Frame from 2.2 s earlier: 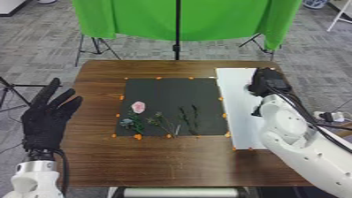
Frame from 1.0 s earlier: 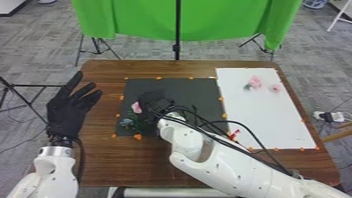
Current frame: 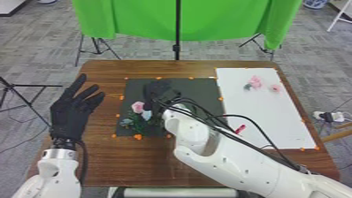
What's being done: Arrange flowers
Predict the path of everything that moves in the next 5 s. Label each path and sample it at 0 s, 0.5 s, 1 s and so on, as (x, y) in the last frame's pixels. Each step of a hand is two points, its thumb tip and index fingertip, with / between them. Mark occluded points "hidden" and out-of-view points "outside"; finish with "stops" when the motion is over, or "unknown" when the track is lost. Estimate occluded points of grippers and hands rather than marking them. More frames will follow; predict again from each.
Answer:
small grey-blue flower: (247, 87) (247, 87) (247, 87) hidden hidden hidden hidden hidden (170, 114) stops
left hand: (84, 75)/(97, 86) (86, 78)/(99, 89) (86, 80)/(99, 91) (87, 80)/(100, 91) (87, 79)/(101, 90) (86, 79)/(99, 90) (85, 80)/(98, 91) (89, 76)/(102, 87) (89, 76)/(101, 88) (92, 77)/(104, 89) (94, 78)/(106, 90)
right hand: (147, 108)/(145, 93) (168, 85)/(169, 74) (231, 80)/(234, 73) (244, 85)/(247, 79) (245, 90)/(249, 85) (234, 84)/(239, 80) (194, 79)/(194, 73) (167, 110)/(165, 104) (166, 109)/(163, 101) (211, 92)/(211, 85) (256, 75)/(259, 69)

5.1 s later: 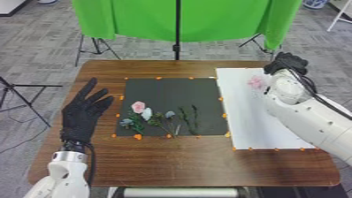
left hand: (95, 79)/(107, 90) (98, 79)/(110, 91) (100, 78)/(112, 90) (97, 79)/(109, 91) (98, 79)/(110, 91) (101, 78)/(113, 90) (102, 75)/(113, 87) (102, 77)/(114, 88) (102, 77)/(114, 89) (101, 77)/(113, 88) (98, 80)/(109, 91)
right hand: (265, 72)/(269, 65) (265, 86)/(271, 81) (267, 88)/(272, 83) (239, 81)/(243, 76) (197, 85)/(197, 79) (181, 104)/(179, 96) (178, 104)/(175, 91) (218, 91)/(219, 82) (249, 82)/(254, 75) (247, 87)/(252, 82) (238, 81)/(241, 75)

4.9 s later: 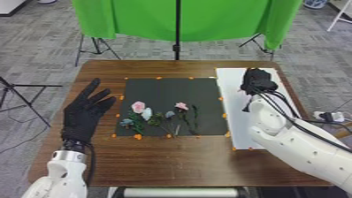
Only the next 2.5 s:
large pink lily flower: (246, 88) (204, 118) (205, 119) stops
right hand: (242, 88)/(246, 83) (212, 108)/(215, 100) (198, 117)/(203, 108) (203, 100)/(208, 96) (216, 80)/(217, 89) (223, 79)/(219, 91)

